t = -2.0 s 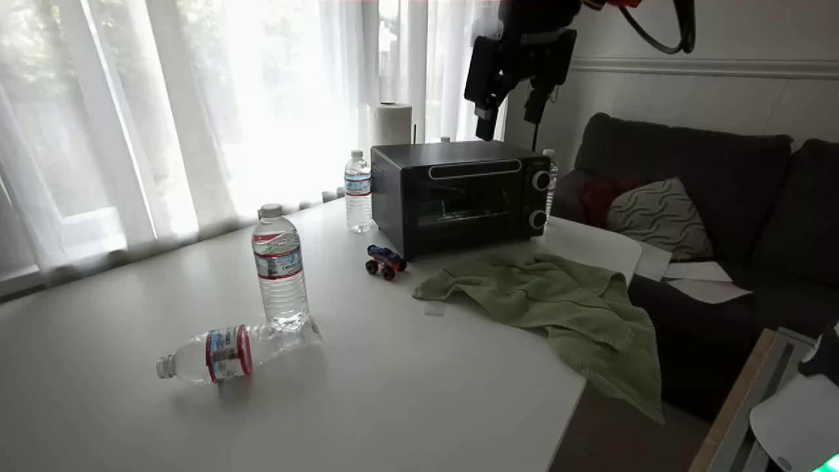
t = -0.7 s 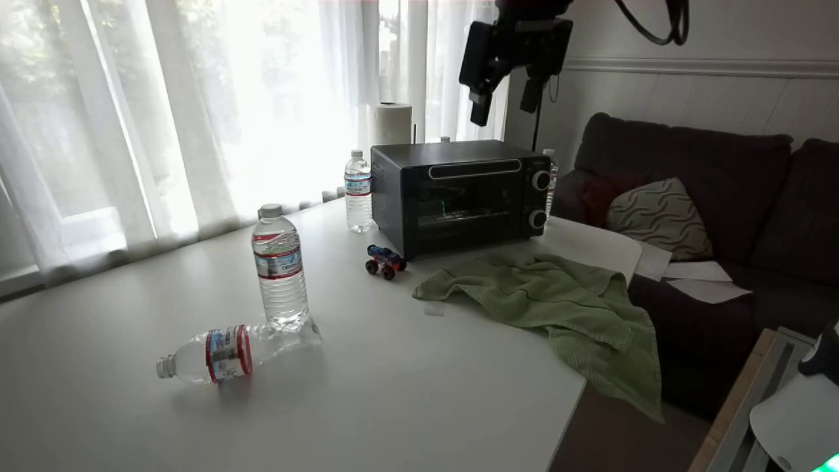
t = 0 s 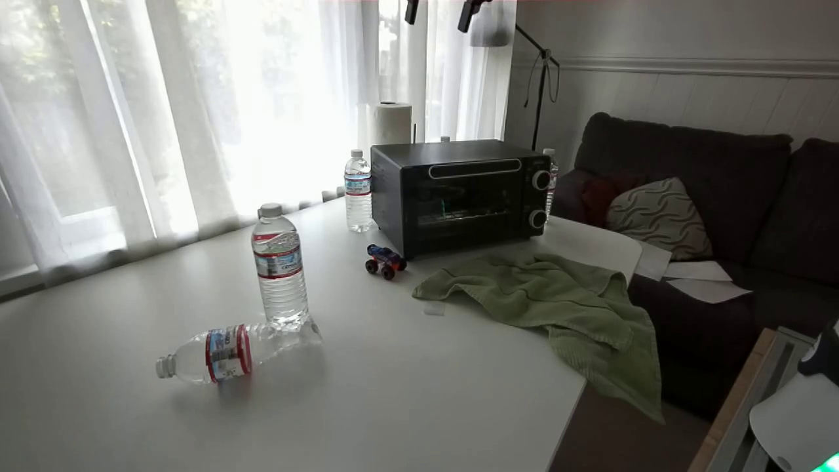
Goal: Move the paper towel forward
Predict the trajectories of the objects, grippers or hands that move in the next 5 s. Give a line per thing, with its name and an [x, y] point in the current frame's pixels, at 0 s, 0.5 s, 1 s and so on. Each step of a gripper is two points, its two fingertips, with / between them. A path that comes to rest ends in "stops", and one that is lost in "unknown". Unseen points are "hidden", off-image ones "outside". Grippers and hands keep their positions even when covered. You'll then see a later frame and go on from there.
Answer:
gripper: [462, 32]/[413, 25] [444, 37]/[402, 29] [435, 58]/[398, 51] [433, 59]/[396, 53] [443, 101]/[410, 97] [449, 124]/[416, 121] [447, 128]/[415, 125] [445, 130]/[413, 127] [439, 132]/[417, 129] [430, 135]/[413, 133] [423, 138]/[412, 136]

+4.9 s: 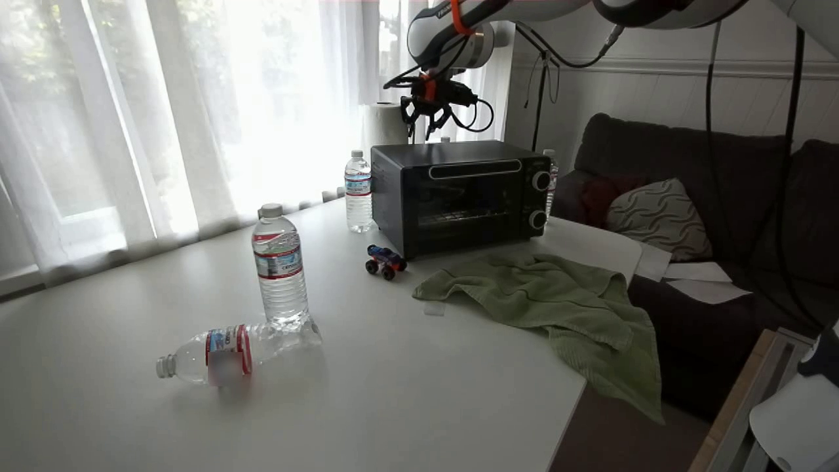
white paper towel roll on holder: [389, 160] [385, 156] [378, 144] [372, 125] [373, 84] [365, 31] [343, 14] [294, 41] [281, 82] [288, 127] [290, 146]
gripper: [427, 139]/[411, 136] [417, 137]/[414, 137] [412, 133]/[410, 133] [404, 111]/[401, 110] [408, 72]/[405, 71] [405, 10]/[402, 8] outside outside [325, 51]/[319, 49] [338, 109]/[334, 108] [339, 116]/[334, 115]

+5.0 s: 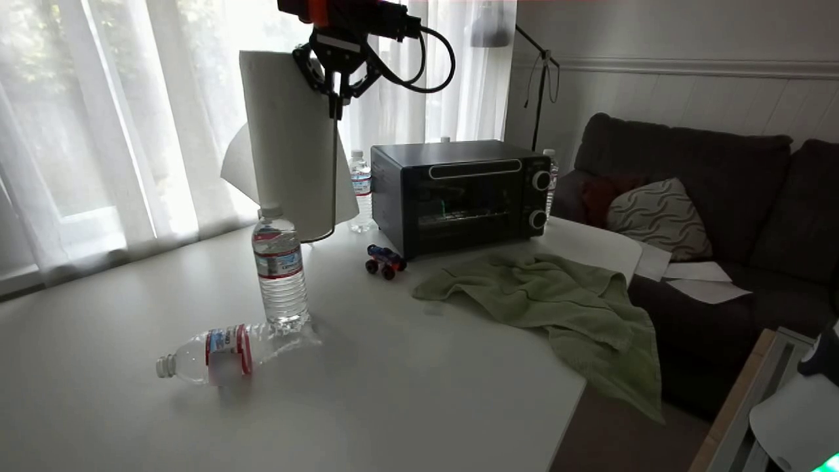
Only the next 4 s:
white paper towel roll on holder: [290, 146] [300, 206] [314, 208] [315, 216] [316, 217] [312, 217] stops
gripper: [339, 116]/[334, 115] [344, 170]/[339, 170] [356, 173]/[352, 173] [355, 182]/[350, 182] [362, 187]/[354, 186] [369, 199]/[332, 190] [365, 208]/[322, 197] [376, 184]/[310, 176] [432, 88]/[363, 88]

